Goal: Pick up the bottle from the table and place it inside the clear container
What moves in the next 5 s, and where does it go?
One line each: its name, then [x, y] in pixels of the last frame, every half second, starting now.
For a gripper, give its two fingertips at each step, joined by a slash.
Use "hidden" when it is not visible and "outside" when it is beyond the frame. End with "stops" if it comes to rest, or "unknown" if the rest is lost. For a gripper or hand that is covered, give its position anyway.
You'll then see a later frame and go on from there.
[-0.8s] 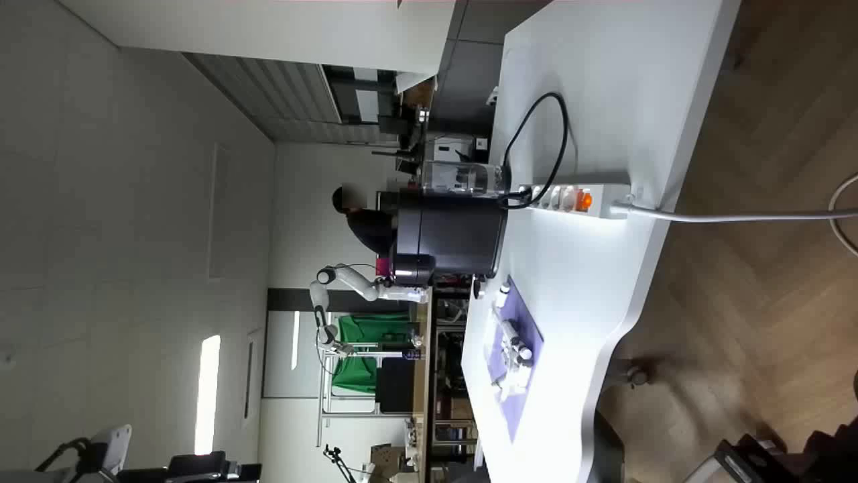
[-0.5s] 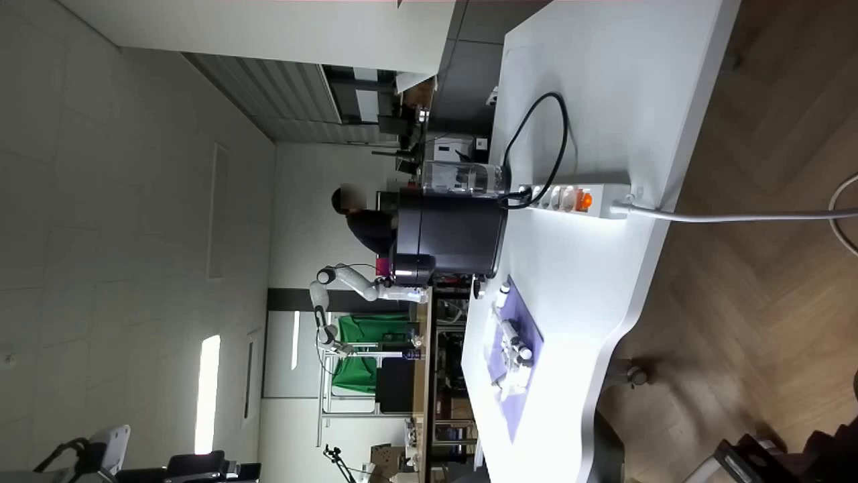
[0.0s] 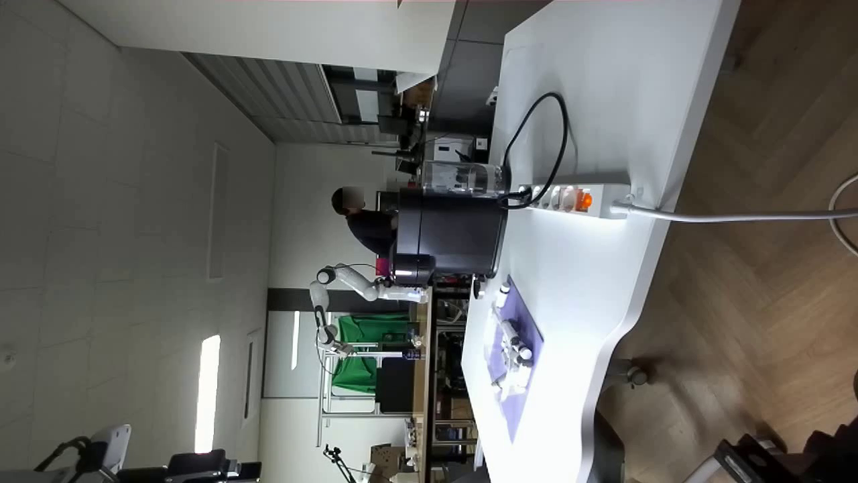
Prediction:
black robot gripper: [261, 470]/[259, 482] [317, 384]/[316, 415] [373, 299]/[374, 347] [386, 278]/[386, 319] [386, 278]/[386, 319] [412, 272]/[411, 309] [438, 267]/[437, 299] [464, 266]/[463, 293] [486, 276]/[487, 300] [496, 280]/[498, 302] [501, 285]/[503, 299]

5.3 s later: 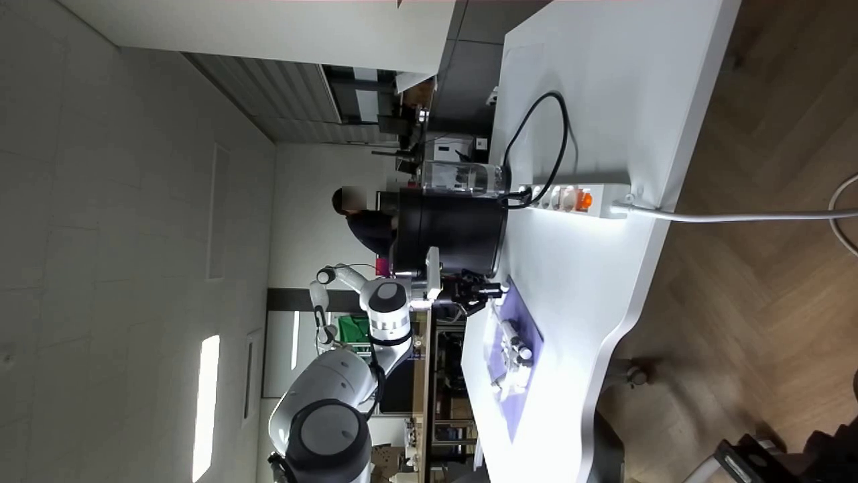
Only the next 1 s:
small white bottle: [501, 294] [481, 287] [450, 303]
black robot gripper: [501, 290]/[503, 295] [479, 283]/[480, 288] [448, 299]/[449, 305]

